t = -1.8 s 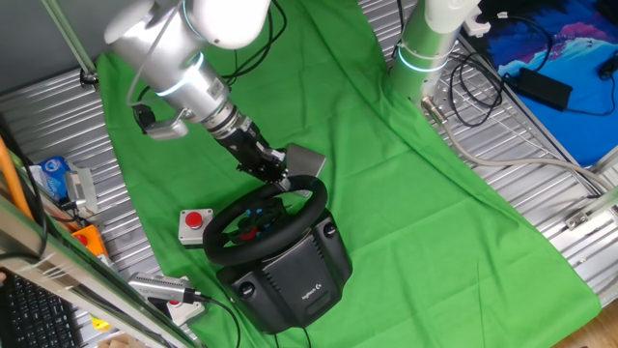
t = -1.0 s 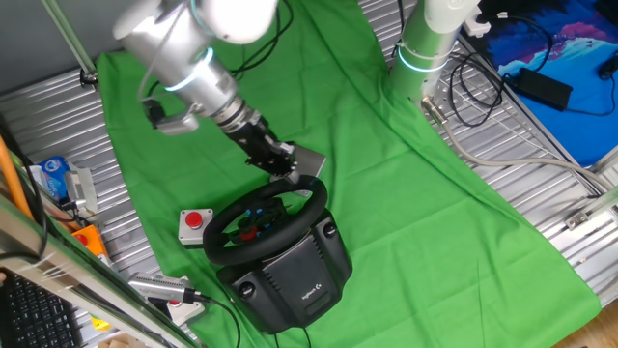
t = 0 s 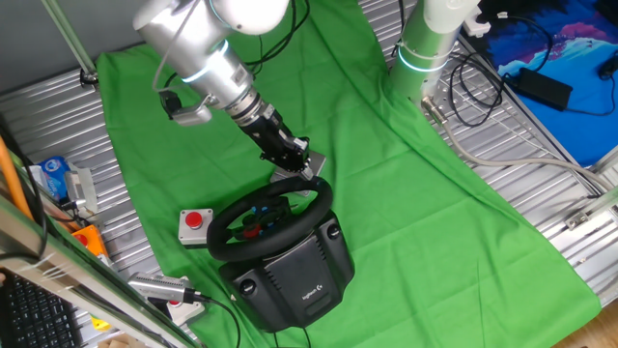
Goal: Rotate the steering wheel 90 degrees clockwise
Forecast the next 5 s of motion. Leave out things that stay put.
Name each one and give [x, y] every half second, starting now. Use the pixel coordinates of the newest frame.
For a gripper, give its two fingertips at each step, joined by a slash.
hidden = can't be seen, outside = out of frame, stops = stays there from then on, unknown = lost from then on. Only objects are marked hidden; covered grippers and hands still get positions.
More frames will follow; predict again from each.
gripper: [309, 177]/[309, 177] [311, 179]/[311, 179] [313, 181]/[313, 181] [315, 184]/[315, 184] [316, 186]/[316, 186] [316, 190]/[316, 190] [316, 196]/[316, 196] [317, 199]/[317, 199] [318, 205]/[318, 205] [314, 209]/[314, 209] [310, 214]/[310, 214]

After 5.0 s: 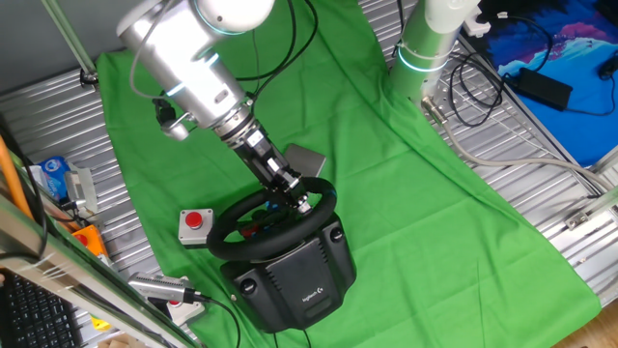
gripper: [310, 214]/[310, 214] [304, 219]/[304, 219] [299, 225]/[299, 225] [294, 229]/[294, 229] [286, 234]/[286, 234] [284, 235]/[284, 235] [286, 231]/[286, 231] [284, 218]/[284, 218] [278, 199]/[278, 199] [275, 180]/[275, 180] [277, 168]/[277, 168]

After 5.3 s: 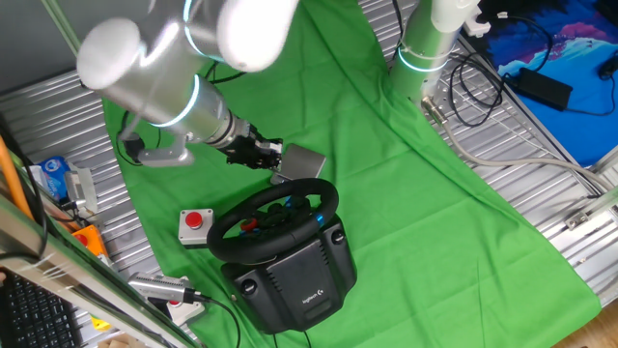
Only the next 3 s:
gripper: [277, 167]/[277, 167] [278, 166]/[278, 166] [278, 166]/[278, 166] [278, 167]/[278, 167] [273, 163]/[273, 163] [250, 151]/[250, 151] [239, 143]/[239, 143]

